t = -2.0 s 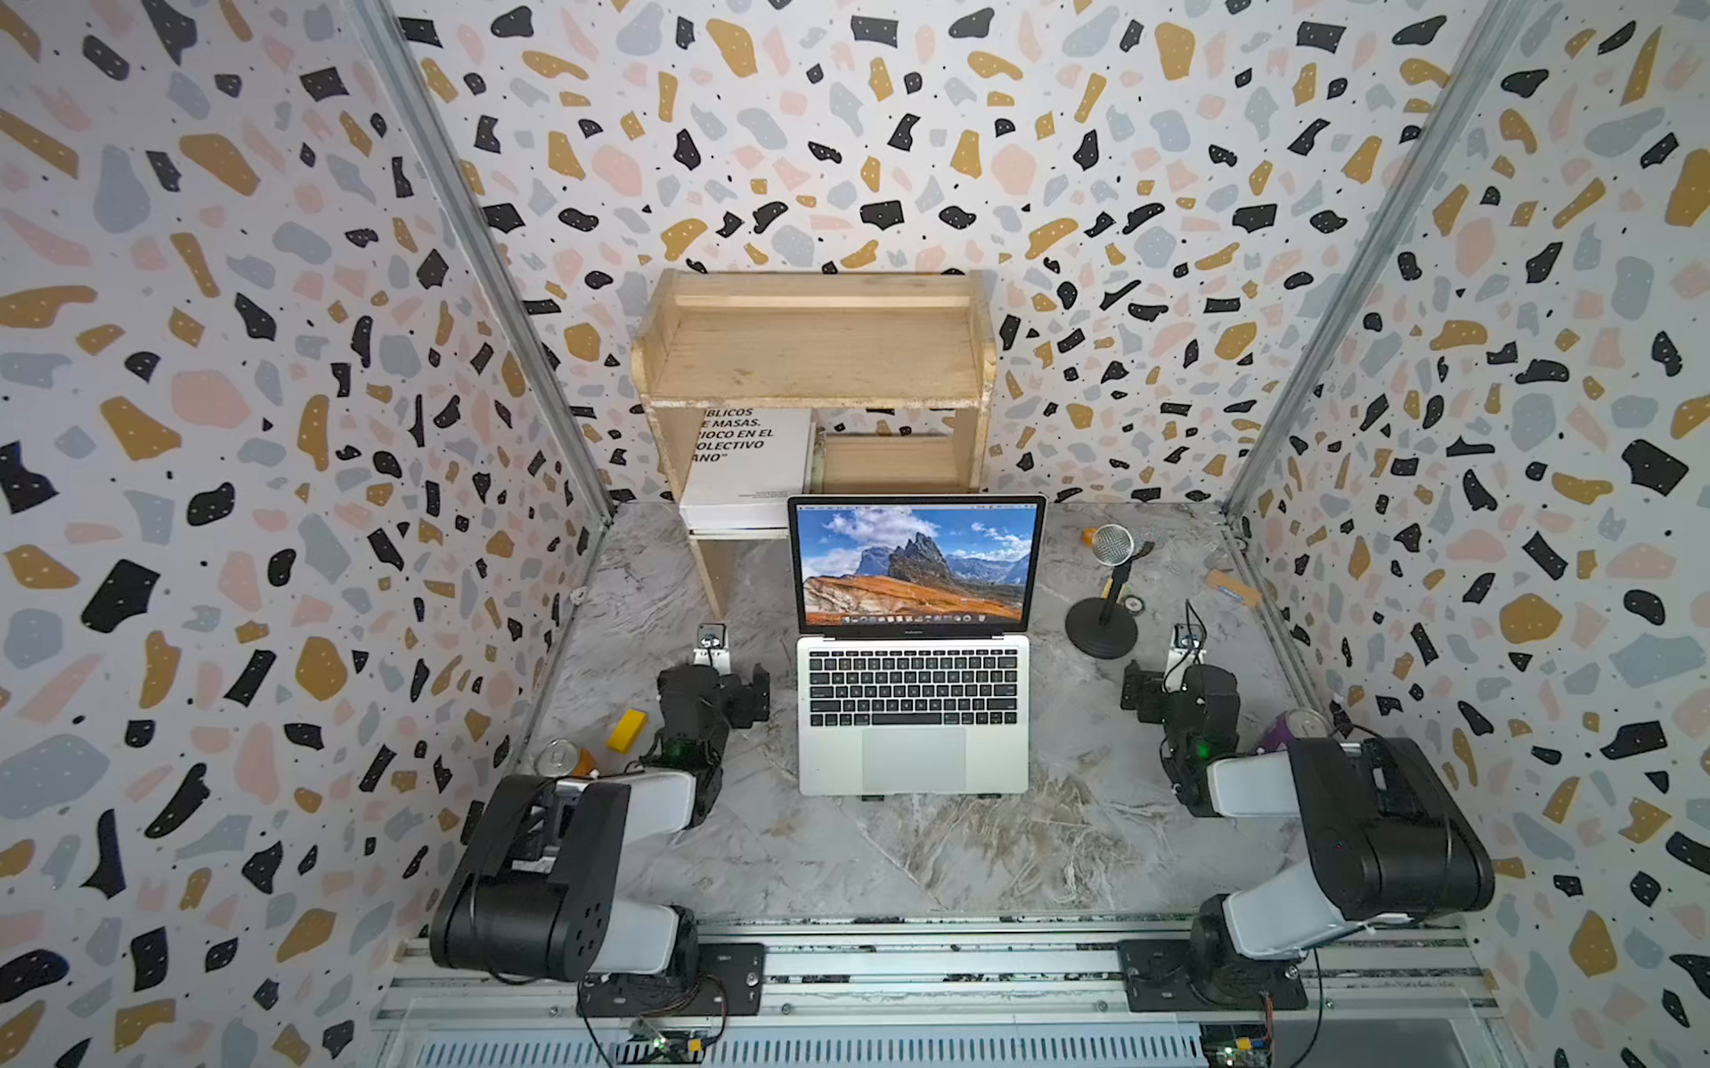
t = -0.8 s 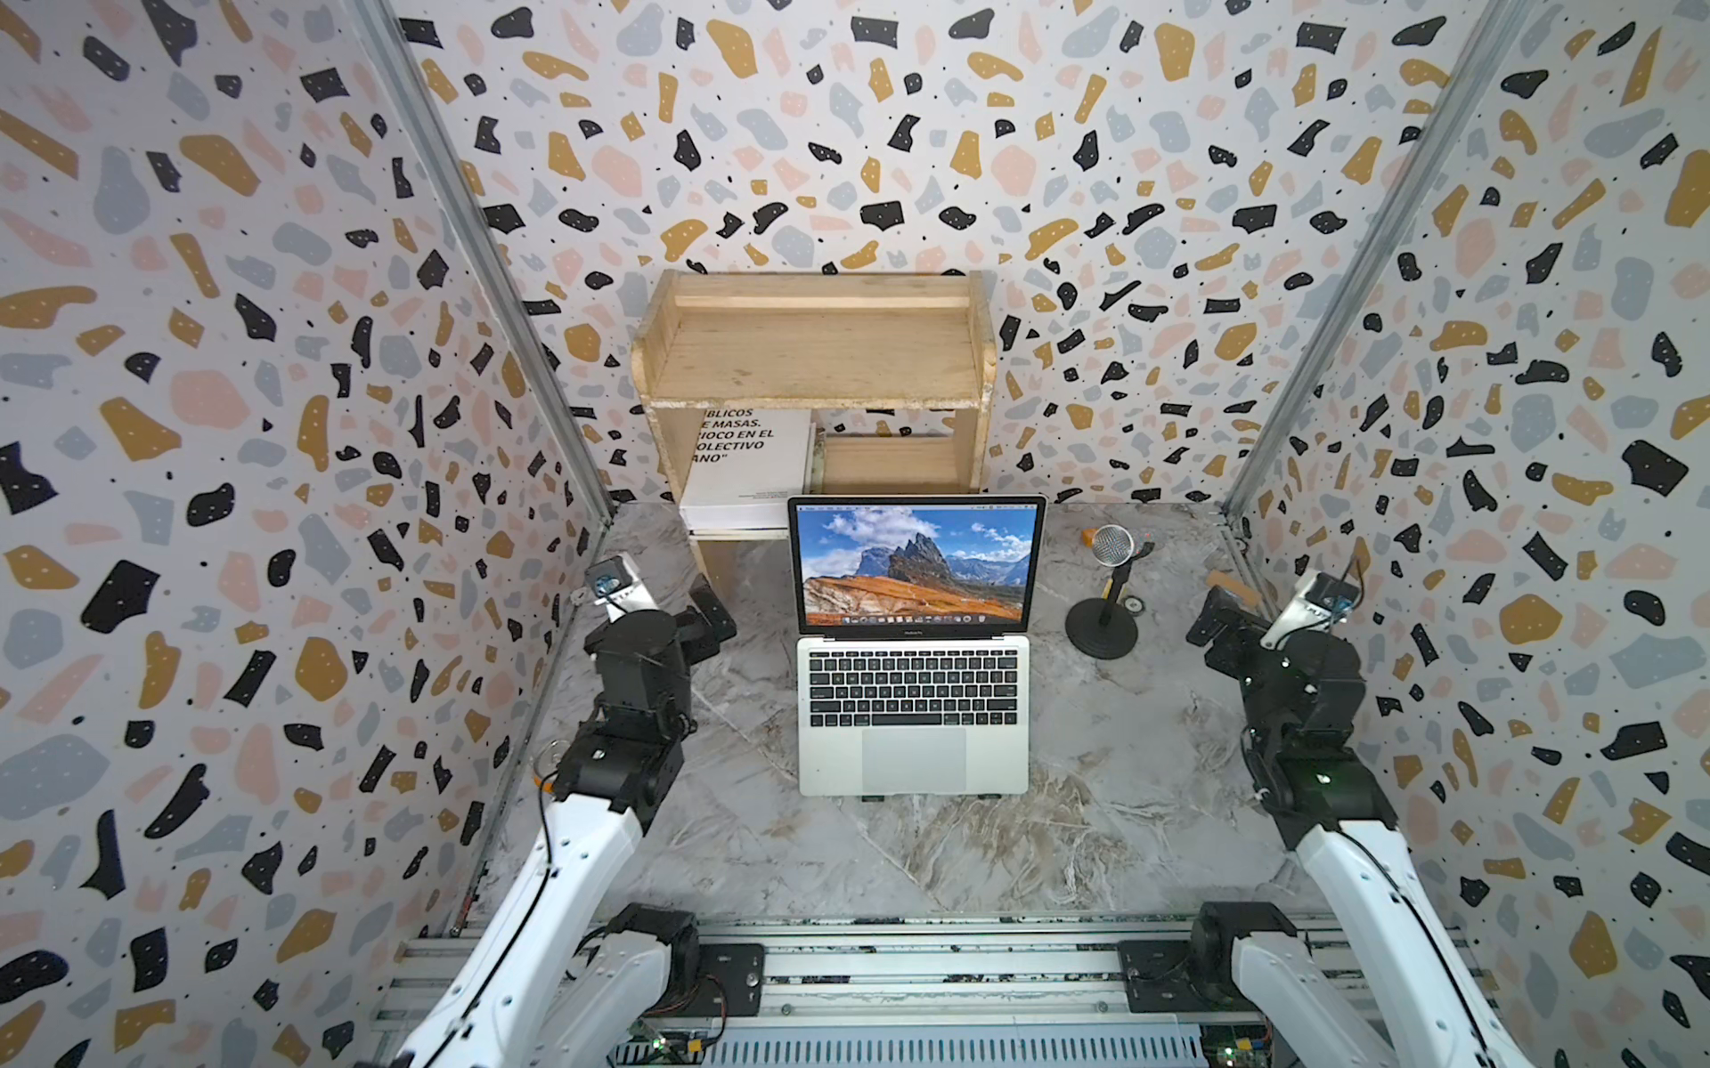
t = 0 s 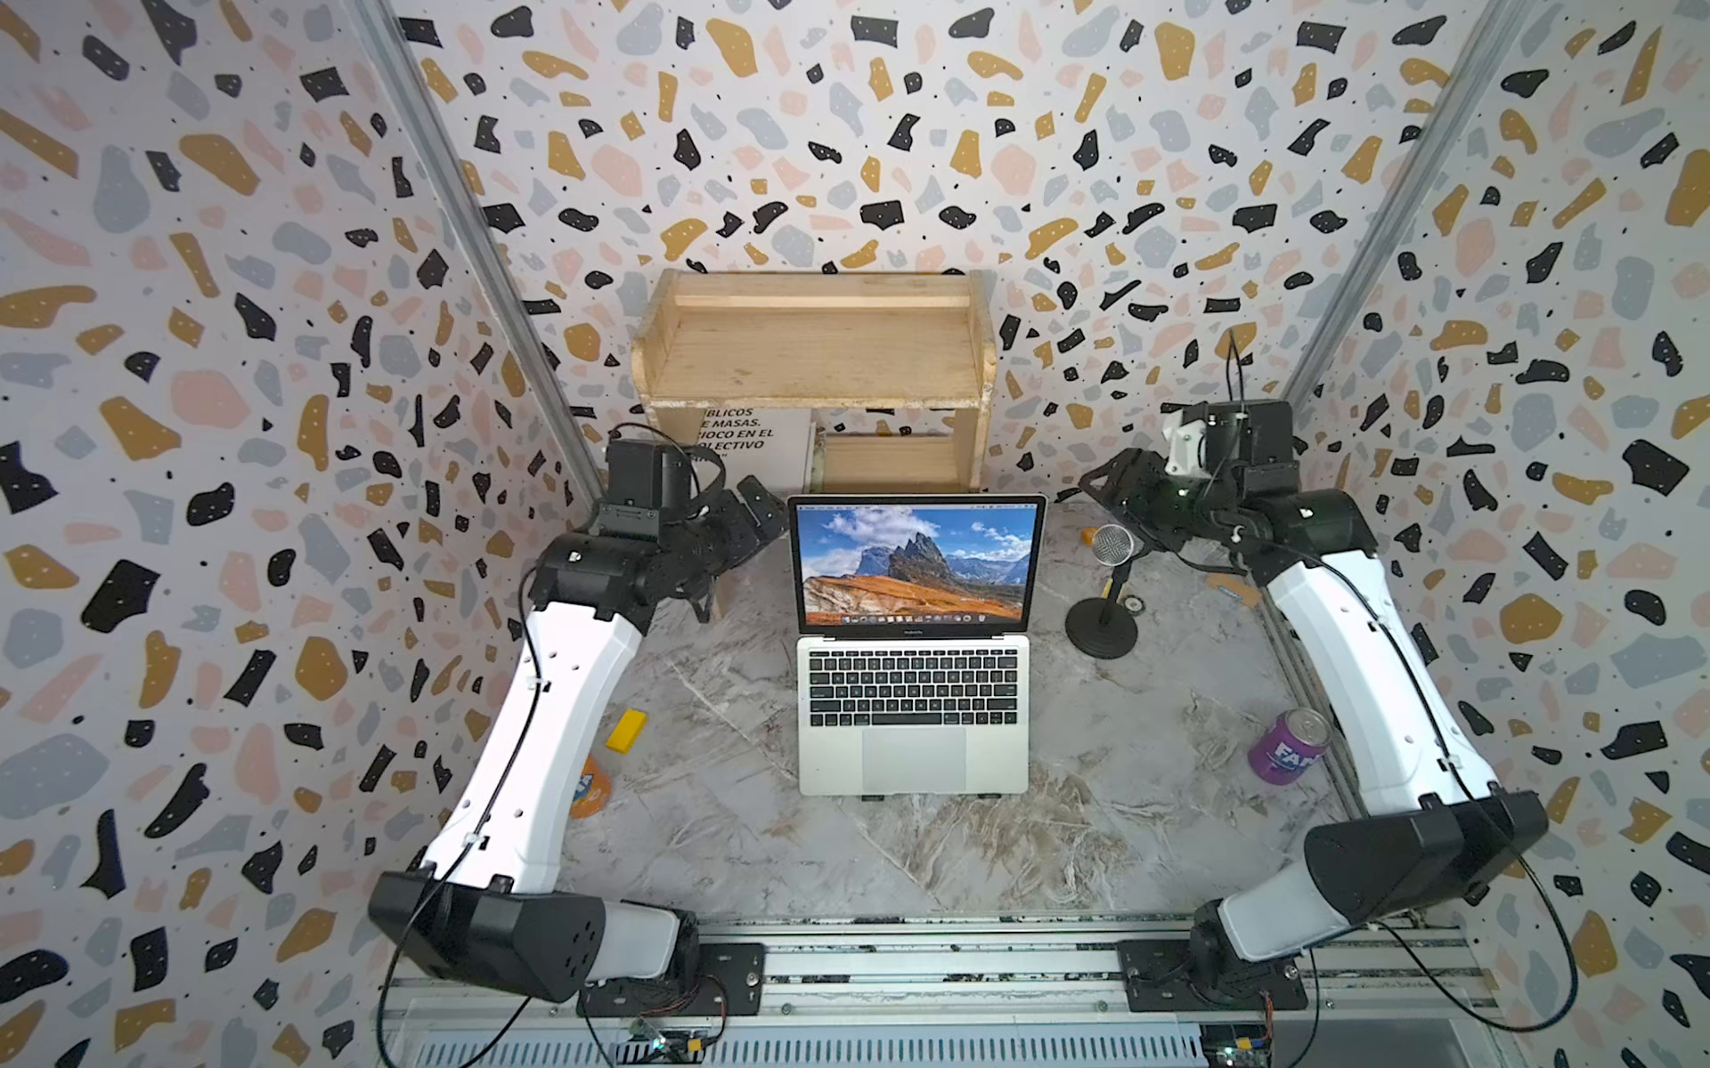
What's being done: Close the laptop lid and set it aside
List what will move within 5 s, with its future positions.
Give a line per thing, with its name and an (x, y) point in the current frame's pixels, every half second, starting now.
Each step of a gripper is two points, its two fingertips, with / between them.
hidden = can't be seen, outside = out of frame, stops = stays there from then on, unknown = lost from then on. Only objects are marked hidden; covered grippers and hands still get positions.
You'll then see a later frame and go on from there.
left gripper: (753, 478)/(775, 513) (764, 446)/(788, 489) (783, 454)/(804, 497) (795, 480)/(811, 518) (802, 499)/(818, 536) (799, 509)/(817, 545) (785, 475)/(805, 517) (791, 462)/(807, 510) (791, 464)/(807, 510) (794, 473)/(807, 518) (793, 485)/(807, 530)
right gripper: (1090, 470)/(1061, 499) (1042, 446)/(1021, 473) (1029, 454)/(1015, 486) (1026, 457)/(1015, 490) (1027, 464)/(1016, 499) (1031, 473)/(1021, 507) stops

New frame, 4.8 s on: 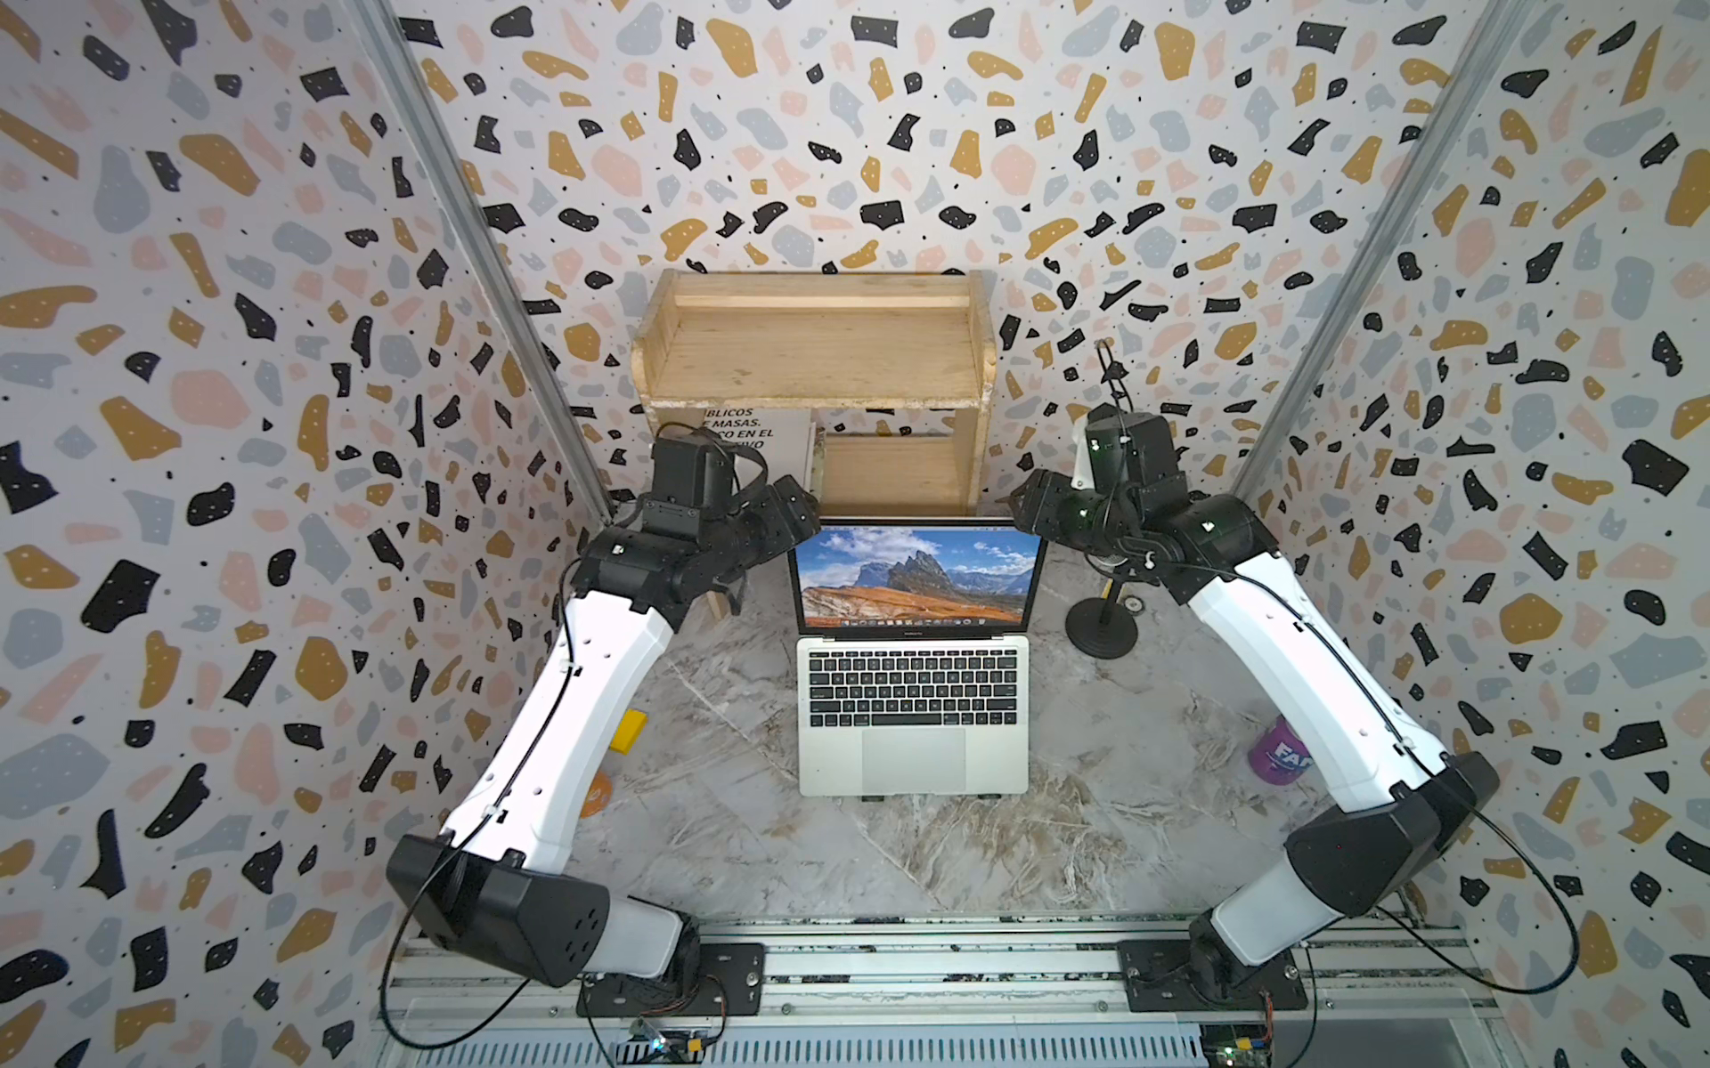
silver laptop: (916, 657) (916, 665) (916, 676) (914, 689) (914, 713) stops
left gripper: (794, 478)/(807, 523) (791, 499)/(807, 542) (789, 524)/(807, 562) (791, 550)/(807, 587) (799, 603)/(807, 635) (799, 649)/(804, 678) (797, 669)/(802, 698) (798, 685)/(802, 713) (802, 706)/(802, 729) (806, 727)/(802, 747) (808, 739)/(803, 757)
right gripper: (1029, 481)/(1018, 515) (1031, 494)/(1021, 531) (1027, 518)/(1018, 554) (1023, 545)/(1018, 579) (1010, 595)/(1007, 627) (1013, 643)/(1013, 673) (1017, 663)/(1017, 691) (1025, 678)/(1025, 705) (1032, 695)/(1032, 720) (1032, 713)/(1032, 736) (1029, 726)/(1029, 746)

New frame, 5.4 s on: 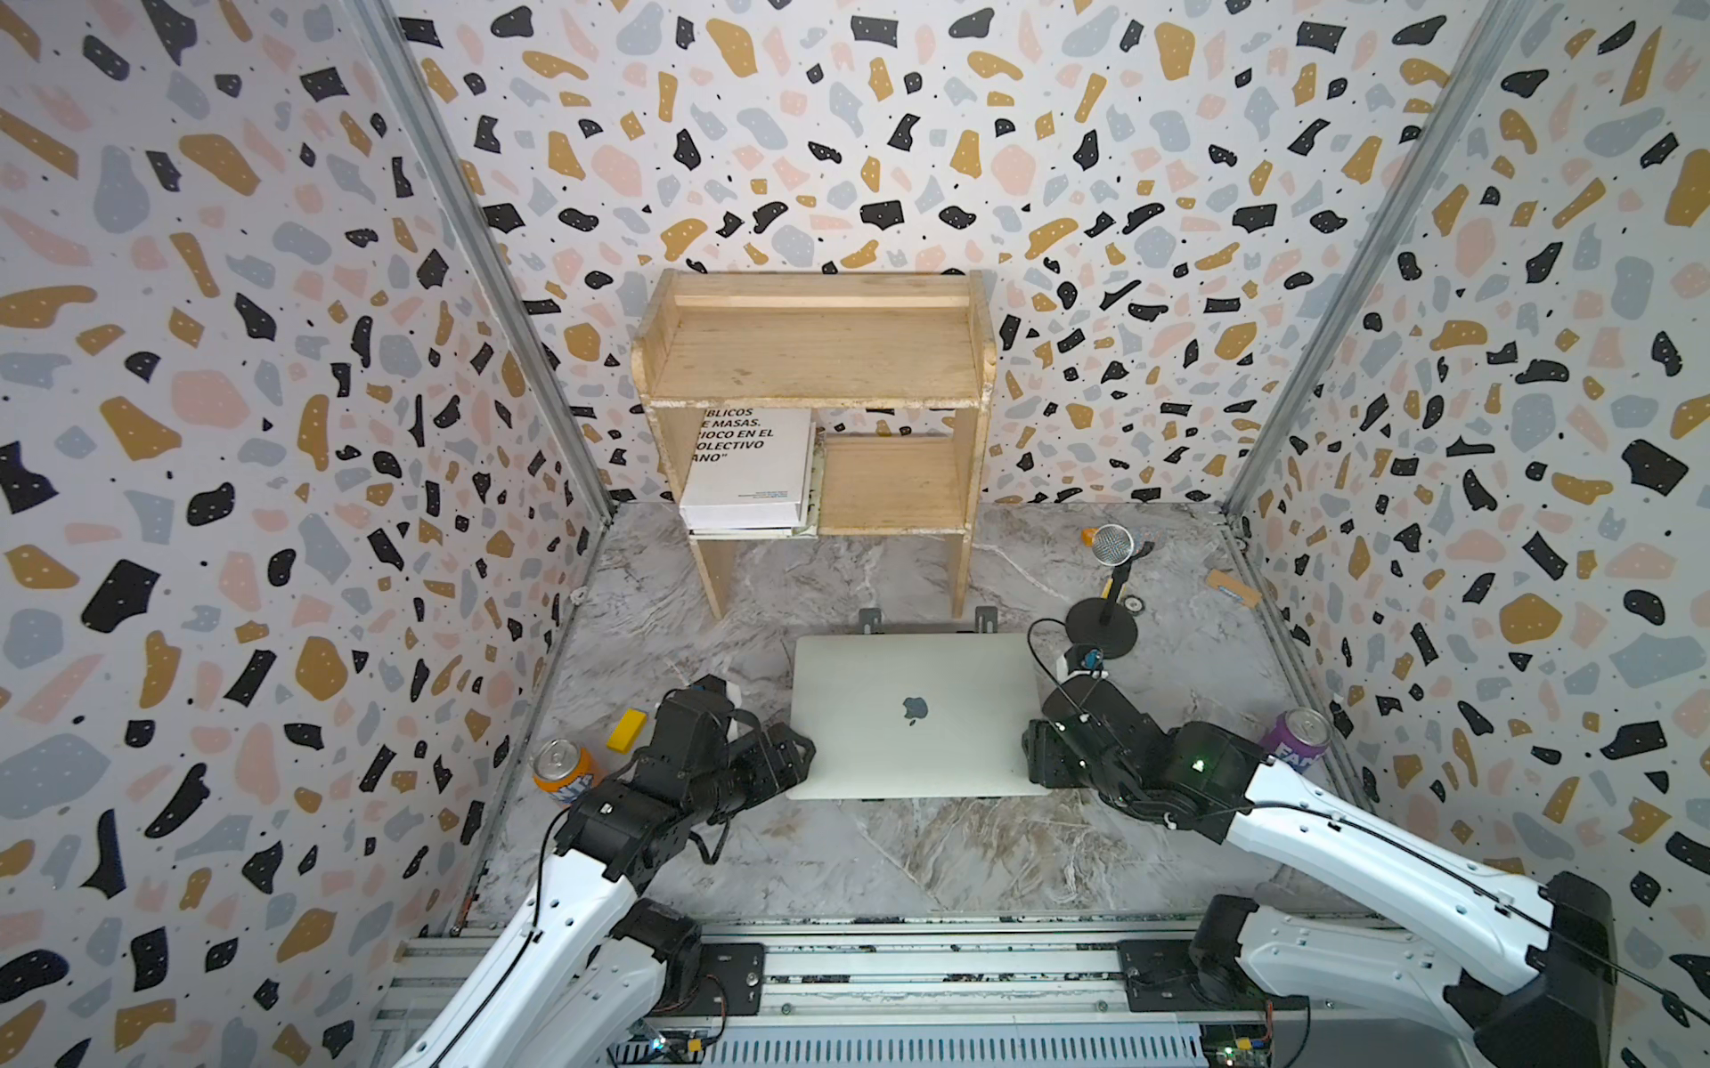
left gripper: (810, 745)/(804, 761) (815, 745)/(807, 761) (817, 747)/(809, 763) (820, 750)/(812, 764) (820, 754)/(814, 768) (823, 757)/(816, 770) (828, 758)/(820, 772) (833, 743)/(827, 756) (840, 717)/(834, 732) (849, 690)/(844, 708) (855, 669)/(853, 690)
right gripper: (1026, 732)/(1026, 750) (1021, 737)/(1021, 756) (1010, 741)/(1013, 760) (1003, 744)/(1004, 763) (996, 749)/(996, 768) (991, 752)/(993, 770) (989, 753)/(991, 772) (994, 743)/(996, 762) (994, 724)/(997, 743) (981, 706)/(986, 724) (979, 694)/(981, 713)

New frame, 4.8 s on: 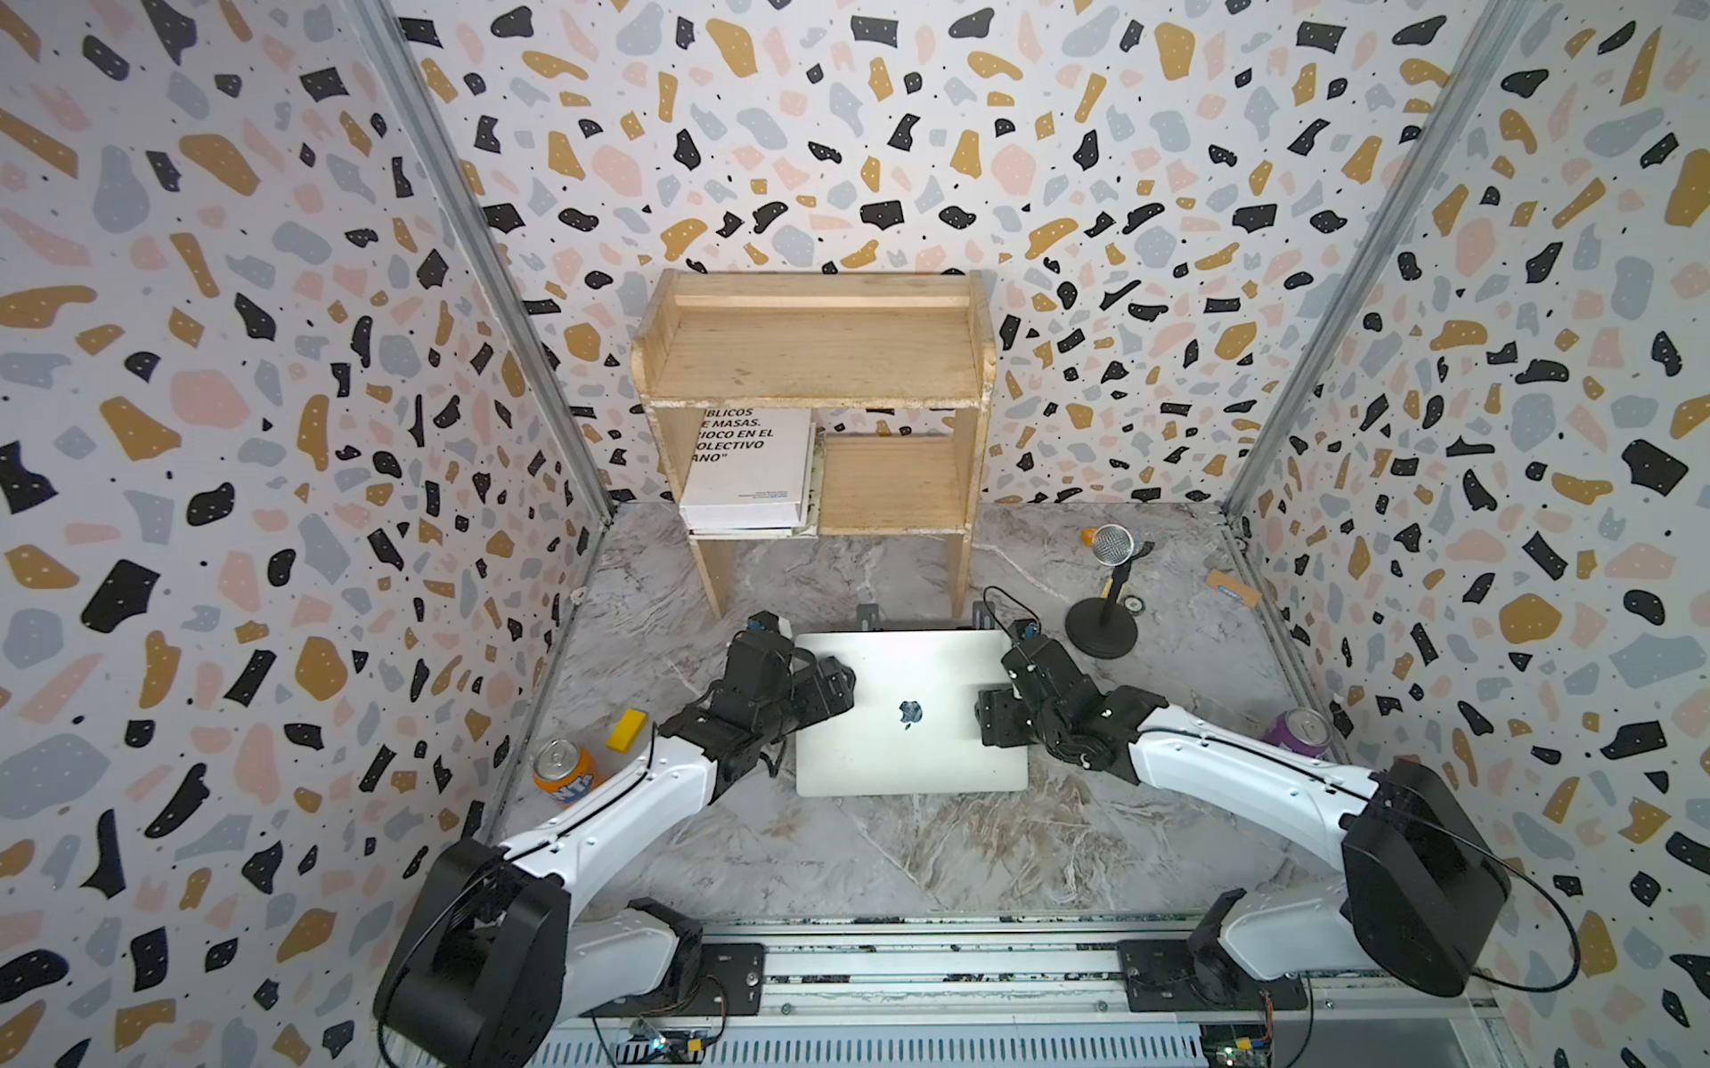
left gripper: (852, 670)/(850, 692) (859, 666)/(859, 687) (860, 658)/(862, 680) (853, 682)/(854, 701) (834, 721)/(834, 740) (836, 742)/(836, 761) (852, 742)/(850, 761) stops
right gripper: (978, 697)/(981, 716) (980, 688)/(983, 709) (978, 684)/(981, 705) (973, 693)/(976, 712) (996, 729)/(1001, 745) (990, 743)/(995, 760) (981, 745)/(986, 761) stops

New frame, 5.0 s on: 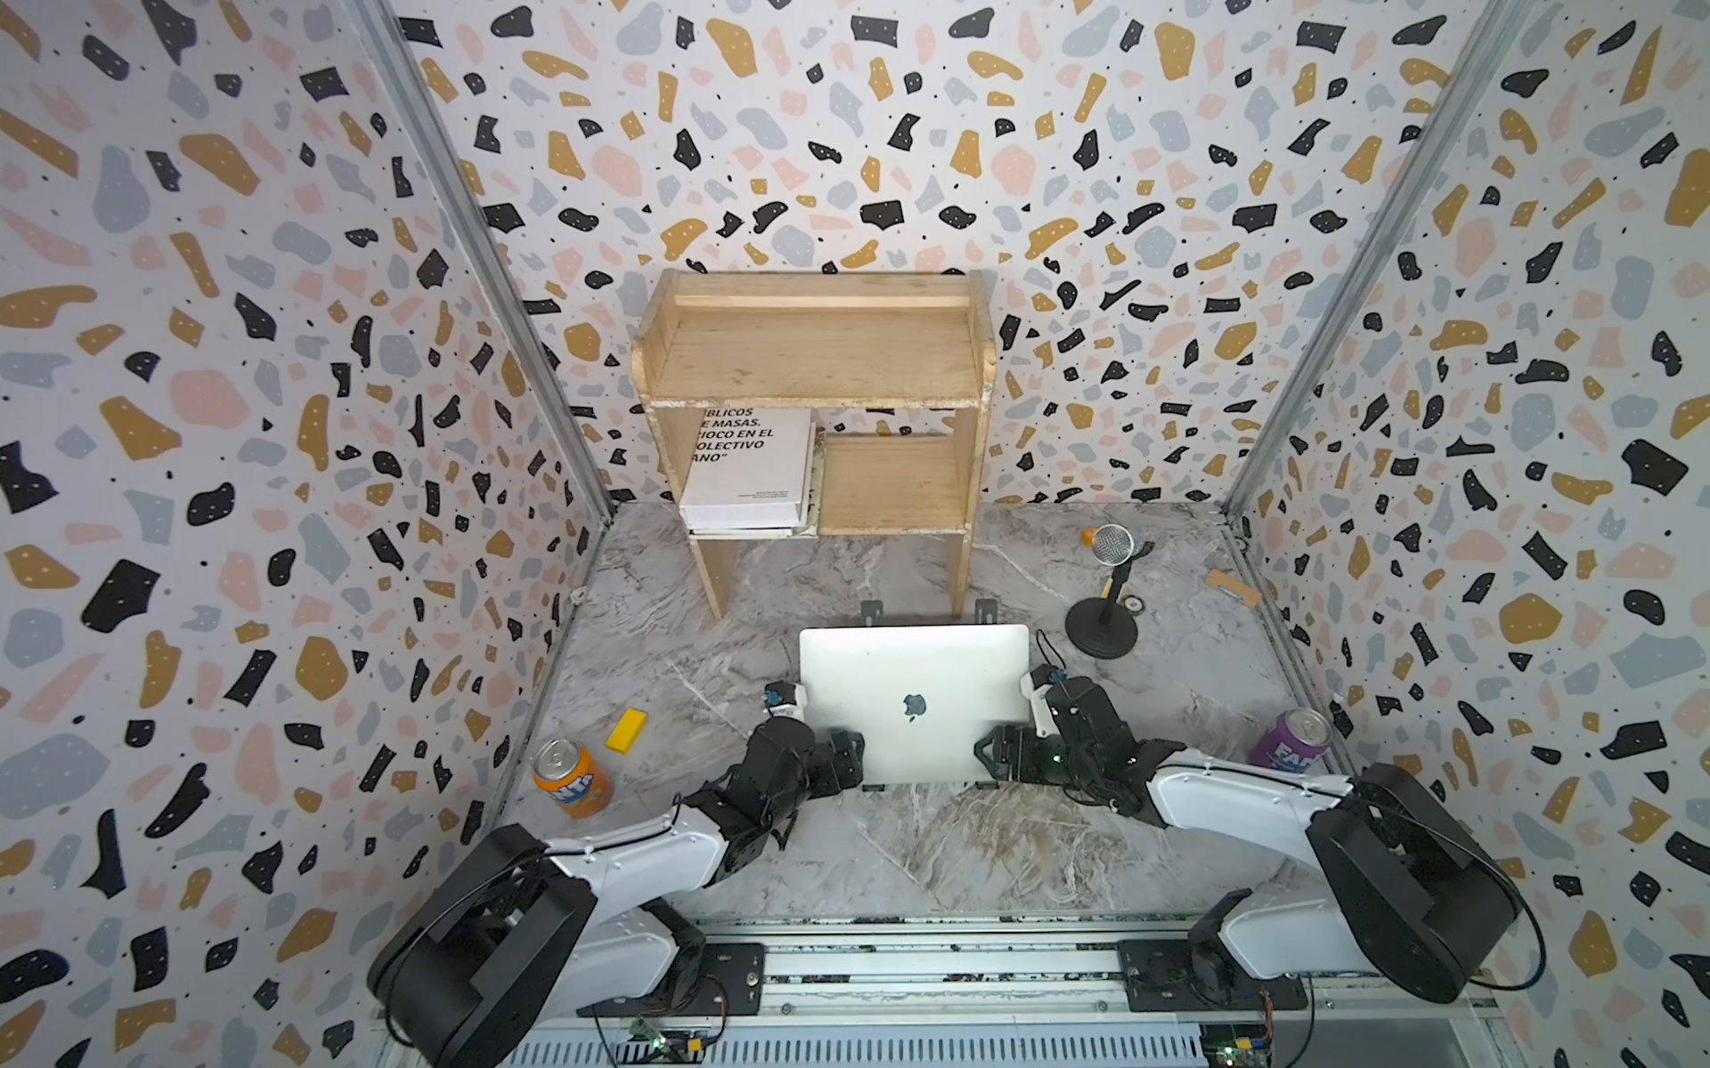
silver laptop: (914, 705) (914, 705) (911, 702) (911, 699) (908, 697) (900, 694) (900, 692) (898, 689) (898, 686) (894, 669) (894, 654)
left gripper: (863, 737)/(858, 758) (866, 734)/(860, 756) (860, 732)/(855, 750) (853, 728)/(847, 744) (842, 726)/(836, 742) (831, 726)/(826, 742) (828, 721)/(823, 737) (826, 718)/(820, 734) (820, 716)/(815, 732) (809, 691)/(805, 707) (796, 671)/(794, 687)
right gripper: (975, 745)/(981, 758) (975, 745)/(981, 758) (972, 742)/(978, 756) (977, 742)/(983, 755) (989, 740)/(994, 753) (991, 732)/(997, 745) (991, 726)/(997, 740) (994, 721)/(999, 734) (997, 713)/(1002, 726) (999, 698)/(1004, 711) (1001, 683)/(1007, 697)

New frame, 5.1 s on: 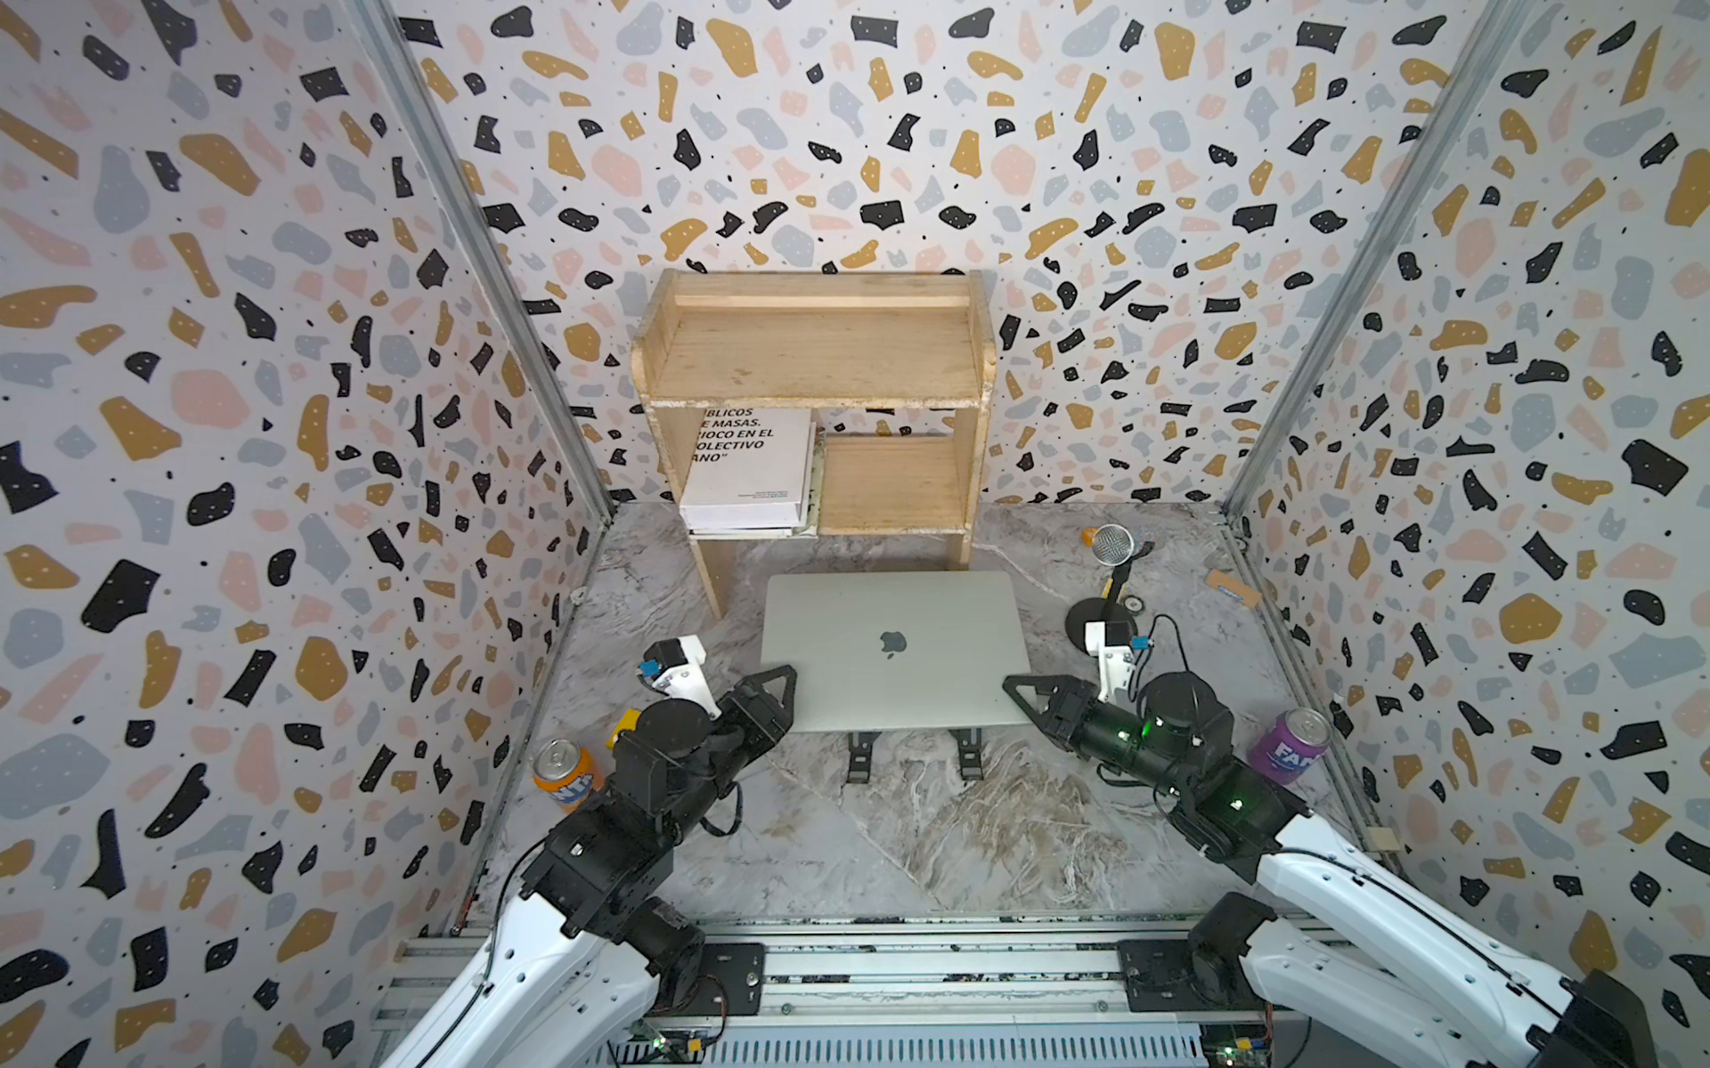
silver laptop: (895, 651) (896, 624) (879, 577) (847, 502) (826, 444) (829, 414) (831, 395) (832, 381) (839, 371) stops
left gripper: (794, 667)/(791, 684) (799, 652)/(794, 668) (783, 611)/(778, 630) (749, 549)/(744, 568) (738, 483)/(735, 504) (743, 442)/(738, 461) (745, 417)/(740, 436) (744, 399)/(741, 418) (753, 390)/(751, 409) (751, 382)/(748, 403) (738, 336)/(745, 419)
right gripper: (1002, 681)/(1007, 694) (1012, 658)/(1017, 671) (1007, 606)/(1013, 619) (990, 524)/(996, 538) (965, 458)/(971, 471) (953, 426)/(959, 439) (934, 409)/(942, 428) (900, 414)/(912, 441) (914, 435)/(919, 446) (855, 441)/(860, 451) (850, 430)/(855, 441)

